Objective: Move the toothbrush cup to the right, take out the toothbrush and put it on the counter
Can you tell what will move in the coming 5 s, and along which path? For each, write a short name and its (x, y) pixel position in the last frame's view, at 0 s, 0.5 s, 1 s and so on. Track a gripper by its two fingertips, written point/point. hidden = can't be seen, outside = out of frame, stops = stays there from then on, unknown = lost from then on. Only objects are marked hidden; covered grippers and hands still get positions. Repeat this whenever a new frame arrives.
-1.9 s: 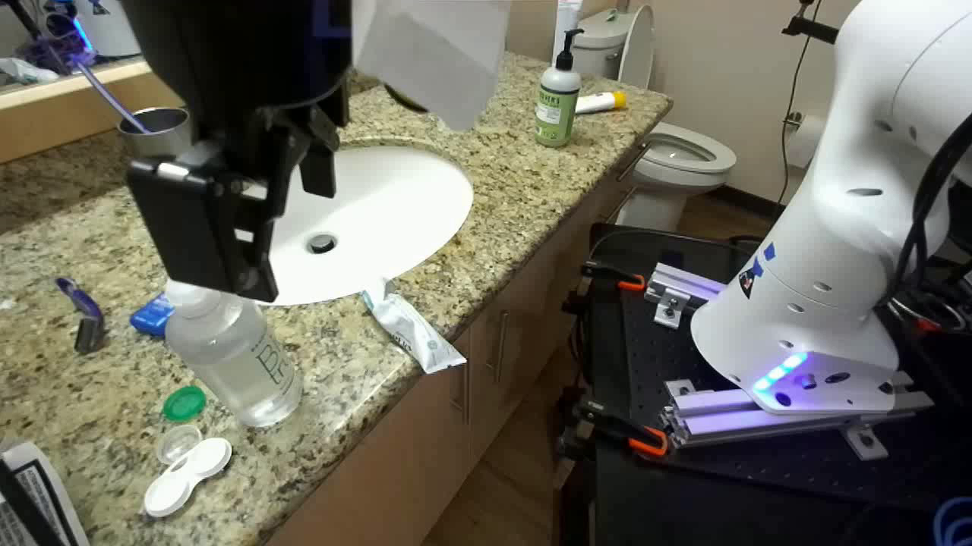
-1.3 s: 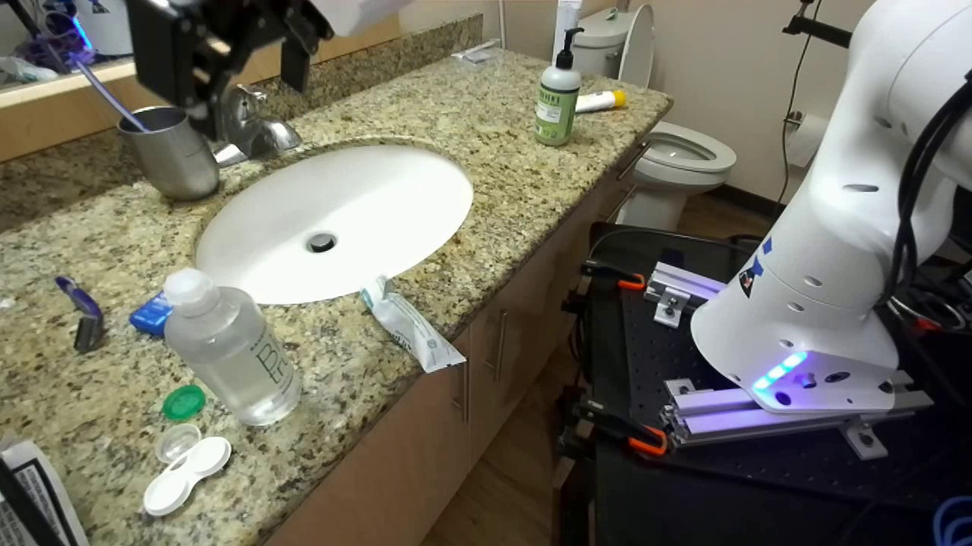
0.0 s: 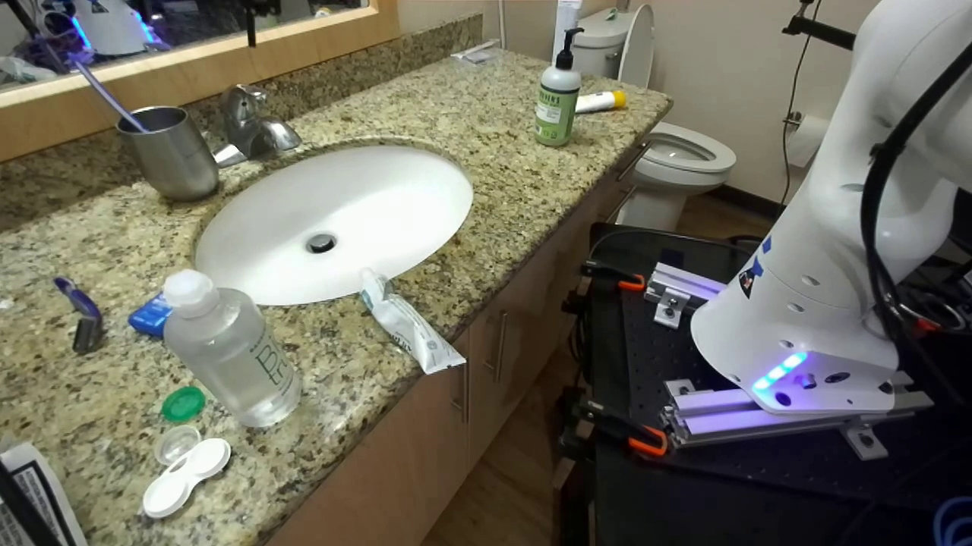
gripper: (247, 38)/(150, 17) (243, 68)/(152, 44) (212, 33)/outside (227, 62)/(158, 38) (234, 75)/(168, 54) (246, 114)/(183, 99) (237, 128)/(173, 115) (242, 147)/(181, 134) (216, 149)/(173, 137) (206, 141)/(198, 138) (214, 141)/(210, 139)

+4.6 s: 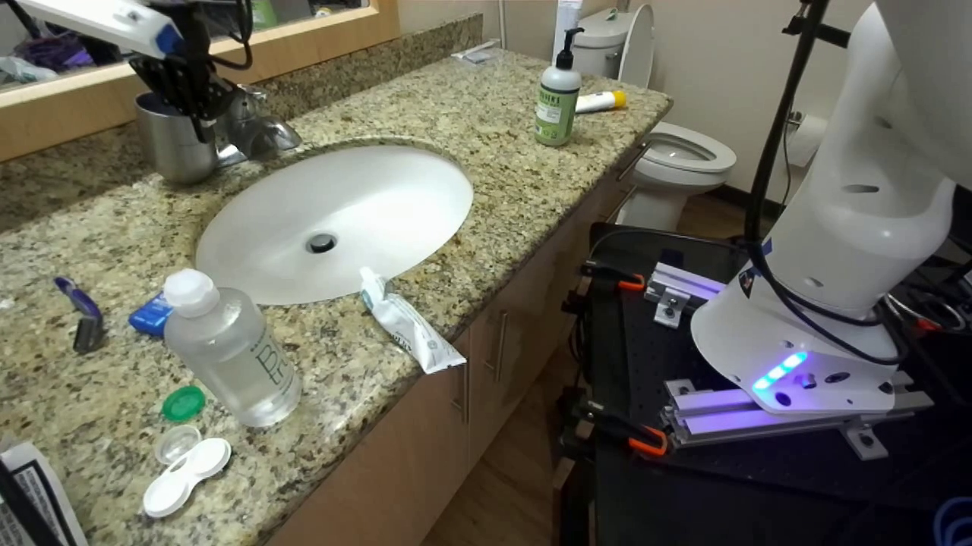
stainless steel cup: (178, 138) hidden hidden hidden hidden (348, 15) (349, 30) (354, 57) (352, 72) (350, 77) (351, 86)
purple toothbrush: hidden hidden hidden hidden hidden hidden hidden (364, 30) (364, 46) (361, 51) (361, 60)
gripper: (207, 140)/(203, 139) (223, 139)/(219, 138) (209, 47)/(205, 46) outside outside outside (355, 30)/(354, 29) (361, 57)/(360, 56) (358, 72)/(357, 71) (355, 78)/(354, 77) (356, 88)/(355, 86)

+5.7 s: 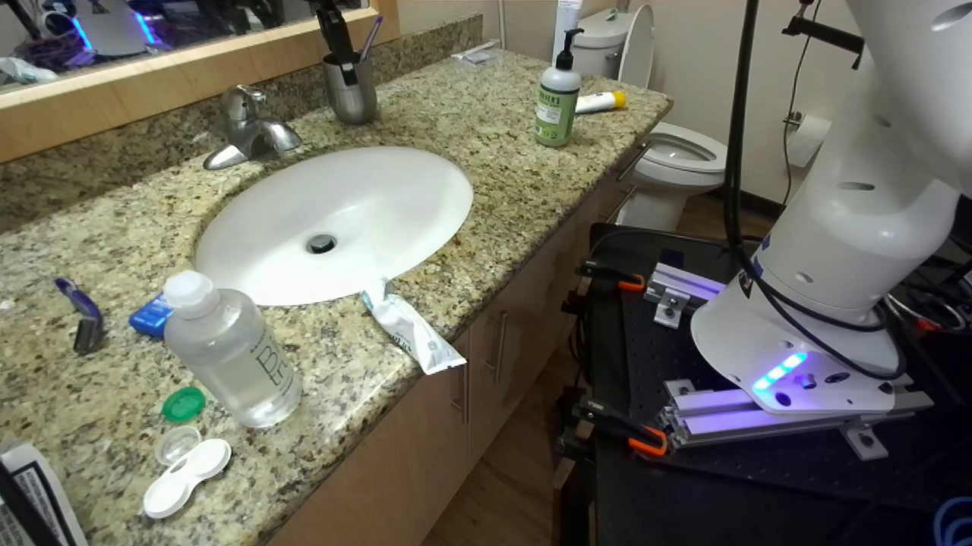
gripper: (353, 84)/(346, 73) (321, 35)/(306, 15) outside outside outside (376, 12)/outside (395, 25)/(392, 7) (394, 34)/(391, 15) (381, 45)/(377, 24) (384, 47)/(381, 34) (387, 45)/(386, 42)

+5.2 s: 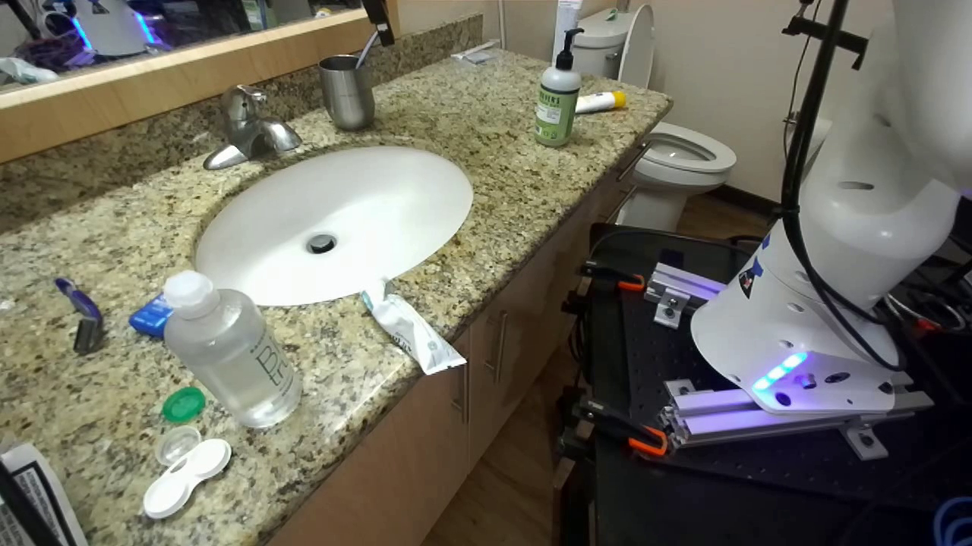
purple toothbrush: (358, 67) (362, 25) hidden hidden hidden hidden (475, 4) (470, 13) (466, 31) (454, 49) (456, 59)
gripper: (389, 44)/(389, 41) (388, 10)/(388, 8) outside outside outside outside outside outside (487, 12)/(488, 6) (472, 39)/(473, 35) (482, 51)/(482, 47)

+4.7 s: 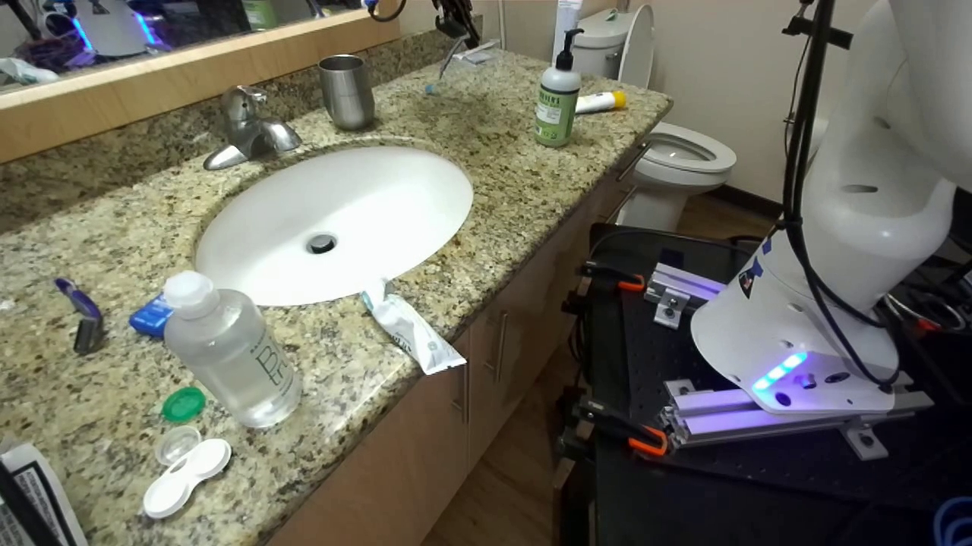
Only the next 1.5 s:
purple toothbrush: (451, 55) (458, 62) (465, 79) (472, 97)
gripper: (474, 45)/(474, 40) (488, 52)/(488, 48) (501, 56)/(503, 48) (490, 54)/(495, 31)

